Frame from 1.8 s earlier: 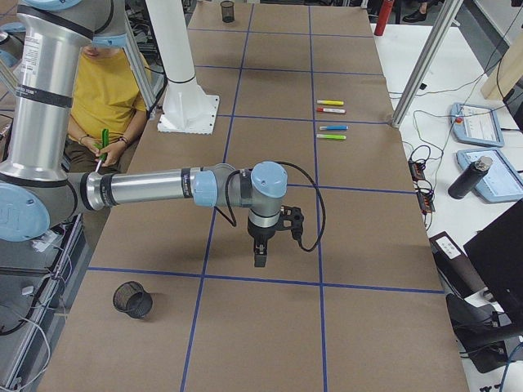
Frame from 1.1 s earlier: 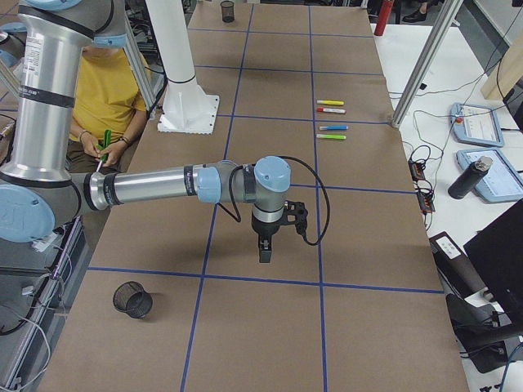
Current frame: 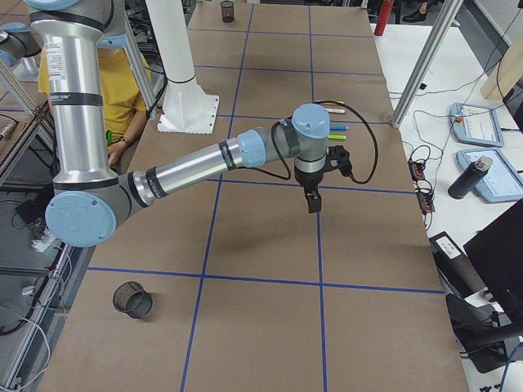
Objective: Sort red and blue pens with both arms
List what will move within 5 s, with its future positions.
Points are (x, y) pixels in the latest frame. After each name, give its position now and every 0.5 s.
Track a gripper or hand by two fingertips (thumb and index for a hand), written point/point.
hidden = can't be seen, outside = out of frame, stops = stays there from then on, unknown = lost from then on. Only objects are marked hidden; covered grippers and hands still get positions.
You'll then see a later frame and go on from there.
hand on the left: outside outside (104, 129)/(105, 140) (107, 124)/(108, 134) (109, 119)/(112, 127) (111, 115)/(114, 123) (113, 112)/(116, 119) stops
hand on the right: (105, 154)/(105, 165) (101, 153)/(102, 163) (98, 153)/(100, 162) (98, 152)/(101, 161) (98, 152)/(103, 160) (108, 152)/(112, 160) (120, 151)/(123, 160) stops
robot's left gripper: outside/(314, 1) (323, 14)/(319, 19) (321, 38)/(318, 45) (313, 64)/(311, 71) (319, 77)/(320, 86) (324, 93)/(325, 101) (317, 103)/(318, 110) (317, 107)/(318, 111) stops
robot's right gripper: (317, 169)/(327, 192) (324, 143)/(332, 164) (322, 137)/(330, 156) (318, 138)/(324, 156) stops

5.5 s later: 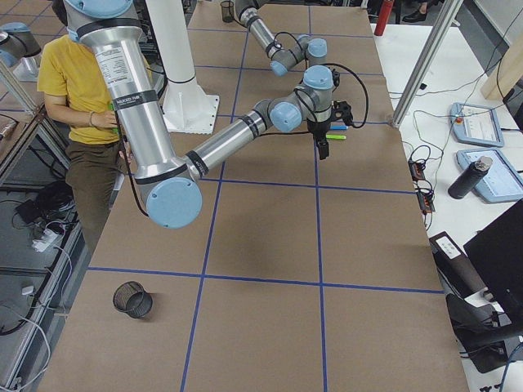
robot's left gripper: (317, 109)/(317, 111) (316, 99)/(316, 101) (306, 67)/(306, 69) (298, 24)/(297, 26) outside outside outside outside outside outside outside

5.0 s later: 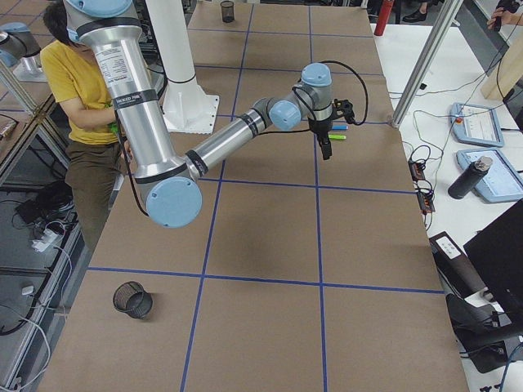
hand on the left: (118, 109)/(123, 115) (119, 102)/(124, 107) (118, 85)/(123, 85) (118, 75)/(123, 73) (120, 78)/(125, 76) (122, 80)/(127, 79) (121, 78)/(126, 77) (120, 75)/(125, 74) (119, 72)/(125, 72) (119, 68)/(127, 70) outside
robot's right gripper: (320, 141)/(326, 158) (321, 139)/(327, 157) (321, 139)/(328, 157) (322, 139)/(328, 157) (322, 139)/(328, 157) (322, 140)/(328, 157) (322, 141)/(328, 159) (321, 142)/(328, 160) (318, 135)/(324, 153) (319, 122)/(322, 138) (326, 113)/(328, 128)

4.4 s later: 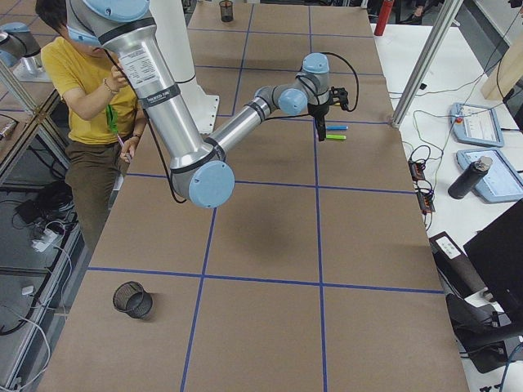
blue pen: (333, 128) (333, 128) (333, 128) (333, 128) (333, 128) (333, 128) (335, 125) (339, 117) (343, 110) (339, 122) (335, 135)
robot's left gripper: outside outside outside outside outside outside outside outside outside outside/(281, 1) outside/(281, 3)
robot's right gripper: (318, 123)/(321, 140) (325, 115)/(328, 129) (325, 111)/(327, 124) (324, 115)/(326, 127) (323, 123)/(324, 130) (323, 126)/(324, 131) (323, 127)/(324, 129) (329, 115)/(329, 117) (331, 109)/(331, 112) (326, 118)/(326, 121) (319, 130)/(319, 133)

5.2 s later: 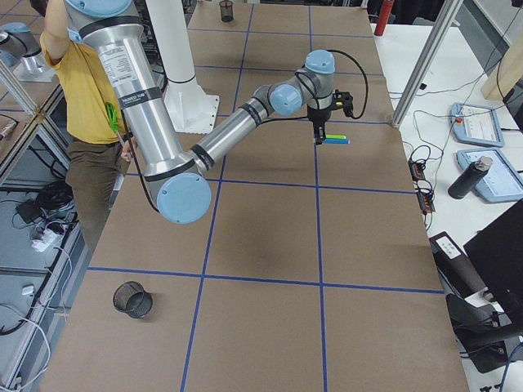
blue pen: (333, 141) (300, 189) (267, 235) (216, 248) (165, 262) (151, 265) (142, 266) (139, 268) (137, 270) (131, 275) (127, 282)
hand on the left: outside outside outside outside (78, 44)/(85, 40) (94, 48)/(103, 45) (113, 53)/(123, 51) (116, 56)/(125, 54) (119, 59)/(126, 56) stops
robot's right gripper: (318, 141)/(318, 144) (299, 186)/(299, 190) (250, 232)/(250, 237) (184, 250)/(182, 255) (154, 249)/(150, 253) (146, 242)/(142, 243) (143, 248)/(140, 247) (145, 252)/(142, 251) (140, 252)/(137, 251) (132, 260)/(129, 259) (127, 262)/(124, 261)

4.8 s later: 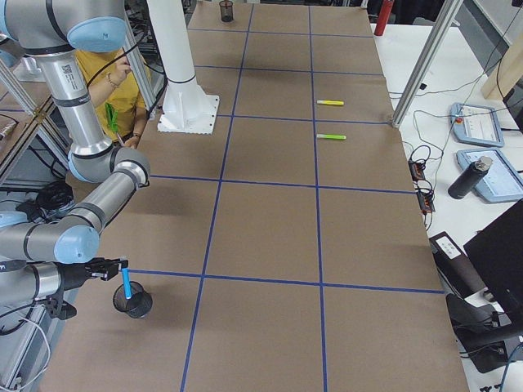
blue pen: (126, 278) (129, 289) (132, 299) (132, 299) hidden hidden hidden (132, 299) stops
robot's right gripper: (129, 262)/(125, 261) (126, 263)/(122, 262) (127, 270)/(111, 265) (120, 282)/(100, 278) (124, 308)/(98, 311) (164, 312)/(132, 330) (227, 280)/(204, 312) (272, 240)/(265, 271) (290, 219)/(291, 245) (281, 230)/(280, 255) (275, 236)/(276, 262)

